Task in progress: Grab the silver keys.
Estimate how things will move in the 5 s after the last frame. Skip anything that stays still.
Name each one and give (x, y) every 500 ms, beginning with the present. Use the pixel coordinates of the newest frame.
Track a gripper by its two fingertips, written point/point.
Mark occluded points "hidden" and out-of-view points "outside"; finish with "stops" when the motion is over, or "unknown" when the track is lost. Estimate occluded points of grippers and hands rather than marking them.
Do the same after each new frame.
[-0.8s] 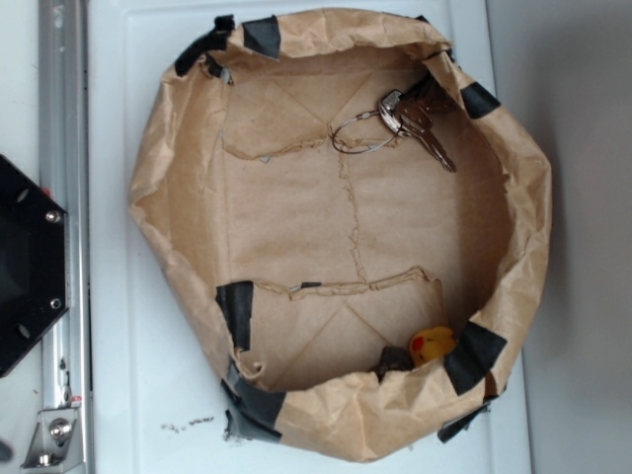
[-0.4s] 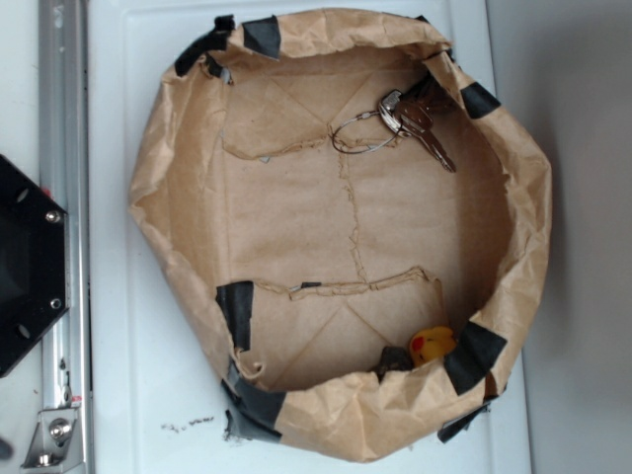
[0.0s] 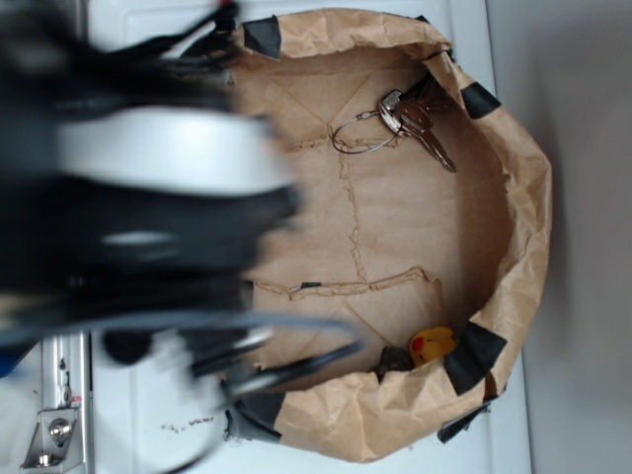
black robot gripper: (222, 148)/(237, 321) (299, 119)/(304, 255) (311, 133)/(322, 252) (326, 109)/(347, 219) (341, 84)/(371, 186) (341, 84)/(370, 184) (341, 84)/(370, 184) (341, 81)/(376, 180) (344, 92)/(388, 183) (343, 96)/(390, 182) (344, 102)/(386, 181)

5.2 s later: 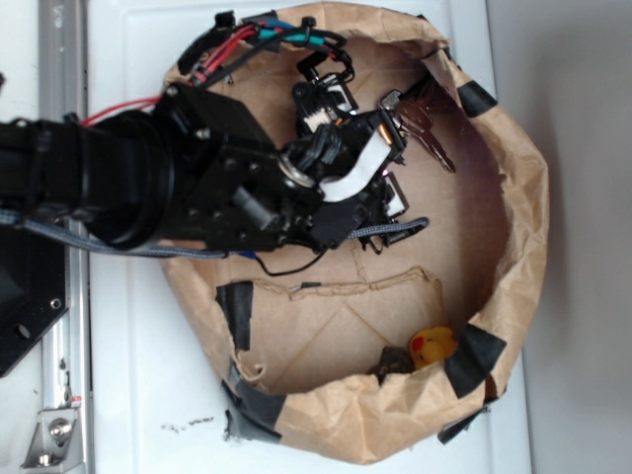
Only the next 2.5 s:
silver keys on a wire ring: (404, 123) (402, 123) (393, 120) (393, 120) hidden (308, 105)
black robot gripper: (347, 108)/(385, 183) (350, 115)/(383, 176) (362, 140)/(369, 153) (368, 134)/(375, 147) (375, 107)/(381, 120) (299, 96)/(302, 111)

